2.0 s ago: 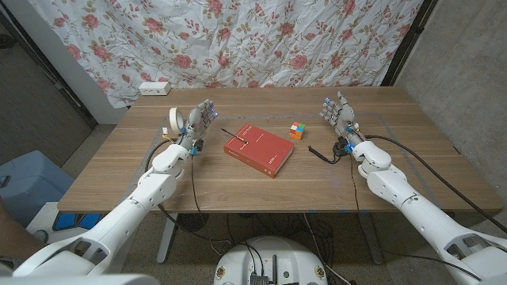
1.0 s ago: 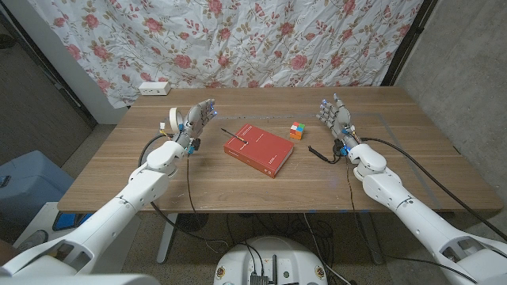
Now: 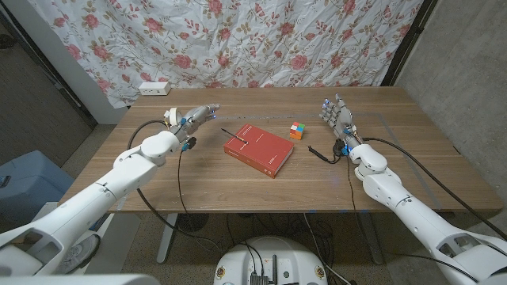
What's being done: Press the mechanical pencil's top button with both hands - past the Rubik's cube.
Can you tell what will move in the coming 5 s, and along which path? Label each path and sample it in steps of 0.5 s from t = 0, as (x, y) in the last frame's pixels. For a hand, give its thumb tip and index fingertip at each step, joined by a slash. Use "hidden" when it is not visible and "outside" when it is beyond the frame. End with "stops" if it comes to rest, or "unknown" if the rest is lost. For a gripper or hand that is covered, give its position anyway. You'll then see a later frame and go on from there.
left robot hand: (210, 107)/(219, 105) (216, 110)/(220, 106) (219, 116)/(220, 109) (219, 122)/(221, 113) (219, 125)/(223, 115) (219, 128)/(226, 118) (220, 131)/(228, 120) (221, 133)/(230, 122) (222, 135)/(233, 125) (224, 136)/(234, 127) (226, 137)/(235, 129)

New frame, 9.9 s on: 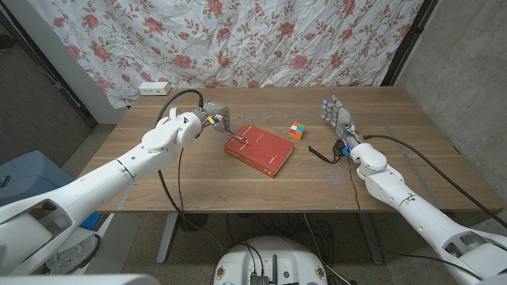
black and gold mechanical pencil: (234, 135) (239, 131) (246, 126) (252, 121) (258, 117) (263, 114) (267, 111) (271, 109) (274, 108) stops
left robot hand: (226, 131)/(229, 129) (229, 130)/(233, 127) (234, 126)/(238, 123) (240, 122)/(243, 120) (245, 120)/(249, 117) (251, 120)/(254, 115) (256, 119)/(258, 114) (260, 119)/(263, 113) (263, 118)/(266, 113) stops
right robot hand: (334, 96)/(325, 101) (330, 95)/(322, 100) (326, 93)/(319, 97) (322, 93)/(317, 95) (318, 94)/(315, 93) (313, 95)/(313, 90) (308, 95)/(310, 88) (304, 96)/(306, 85) (299, 99)/(302, 84) (295, 103)/(299, 86) (291, 106)/(294, 90)

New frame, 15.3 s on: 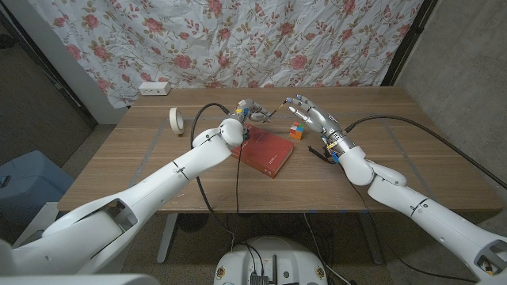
black and gold mechanical pencil: (277, 109) (276, 110) (276, 110) (276, 110) (275, 110) (272, 110) (268, 112) (263, 116) (256, 119) (251, 123) (247, 127)
left robot hand: (269, 120)/(270, 116) (269, 120)/(270, 116) (269, 121)/(270, 115) (268, 121)/(270, 116) (266, 121)/(268, 116) (263, 121)/(265, 115) (258, 121)/(260, 115) (251, 122)/(254, 117) (244, 123)/(247, 119) (238, 126)/(242, 122) (234, 128)/(238, 125)
right robot hand: (289, 108)/(286, 100) (287, 109)/(283, 101) (287, 109)/(283, 100) (288, 109)/(284, 101) (290, 107)/(286, 100) (293, 103)/(289, 96) (296, 98)/(294, 91) (300, 94)/(298, 89) (308, 95)/(303, 89) (314, 94)/(308, 90) (317, 91)/(312, 92)

